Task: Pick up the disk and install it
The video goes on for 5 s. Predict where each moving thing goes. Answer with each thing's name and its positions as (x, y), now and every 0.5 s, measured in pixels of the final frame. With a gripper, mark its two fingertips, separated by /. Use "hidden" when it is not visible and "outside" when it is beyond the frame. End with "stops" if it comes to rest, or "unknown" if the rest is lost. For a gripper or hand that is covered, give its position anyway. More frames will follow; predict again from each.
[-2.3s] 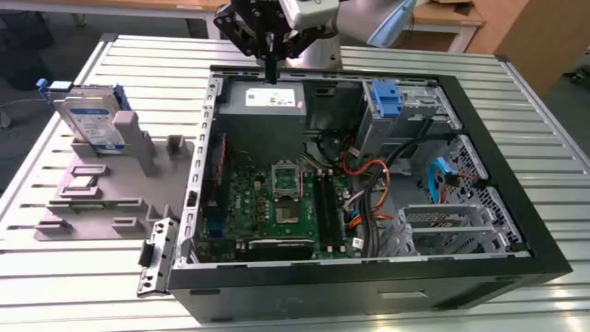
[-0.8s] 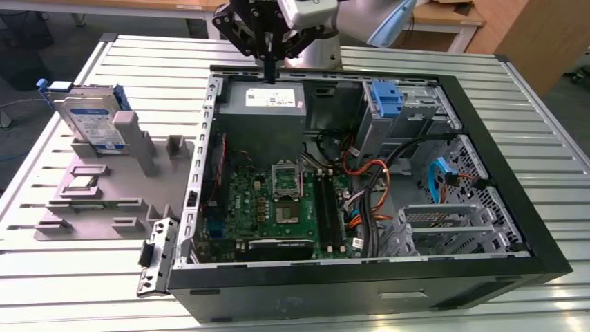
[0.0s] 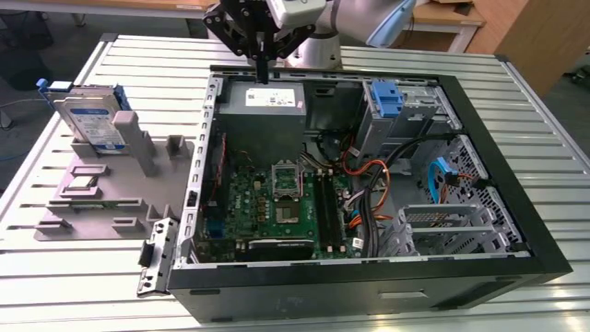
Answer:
gripper: (264, 80)/(264, 80) (258, 80)/(257, 80) (251, 80)/(250, 80) (241, 80)/(241, 80) (232, 80)/(232, 80) (231, 80)/(230, 80) (230, 80)/(229, 80) (228, 80)/(228, 80) (228, 80)/(228, 80) (227, 80)/(227, 80) (223, 80)/(222, 80)

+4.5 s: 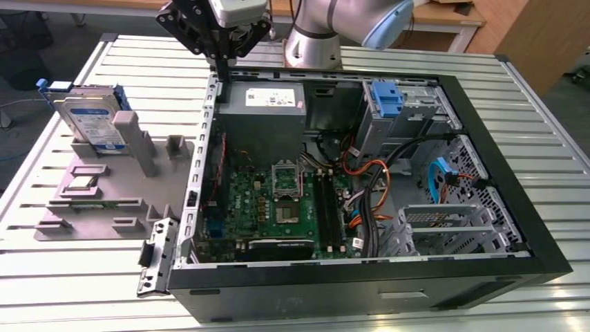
gripper: (227, 80)/(227, 80) (223, 80)/(222, 80) (217, 80)/(216, 80) (211, 80)/(211, 80) (208, 81)/(208, 81) (207, 81)/(207, 81) (205, 81)/(205, 81) (202, 81)/(201, 81) (198, 81)/(197, 81) stops

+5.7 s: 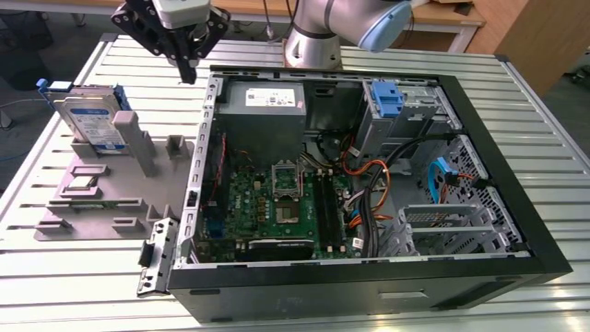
gripper: (192, 80)/(192, 80) (189, 80)/(188, 80) (187, 80)/(187, 80) (187, 80)/(187, 80) (186, 80)/(186, 80) (181, 81)/(180, 81) (174, 81)/(173, 81) (167, 81)/(166, 81) (159, 81)/(158, 81) (151, 81)/(151, 81) (146, 81)/(145, 81)

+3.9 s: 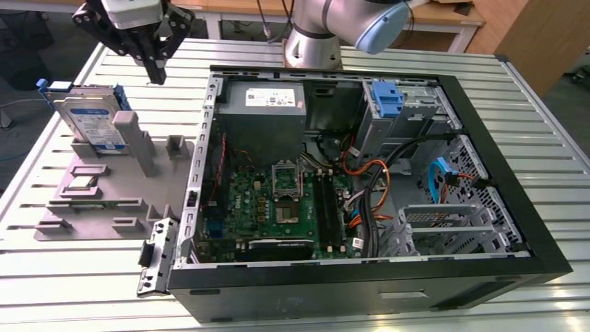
gripper: (160, 81)/(160, 81) (152, 81)/(152, 81) (147, 81)/(146, 81) (142, 81)/(142, 81) (138, 81)/(138, 81) (134, 81)/(133, 81) (130, 81)/(129, 81) (125, 81)/(125, 81) (121, 81)/(120, 81) (115, 81)/(115, 81) (111, 81)/(111, 81)

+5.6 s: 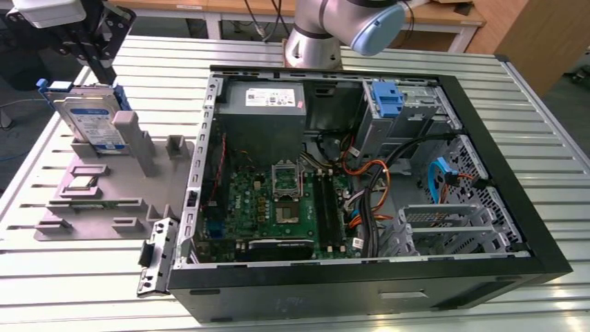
gripper: (111, 81)/(110, 81) (110, 81)/(110, 81) (107, 82)/(106, 82) (102, 82)/(102, 82) (98, 82)/(97, 82) (93, 82)/(93, 82) (90, 82)/(89, 82) stops

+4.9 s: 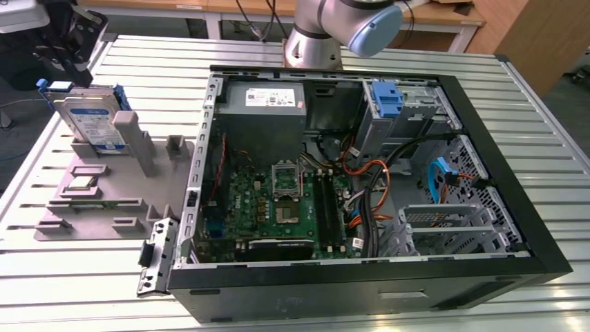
gripper: (87, 84)/(86, 84) (85, 82)/(85, 82) (83, 79)/(83, 79) (80, 77)/(79, 77) (77, 77)/(76, 76) stops

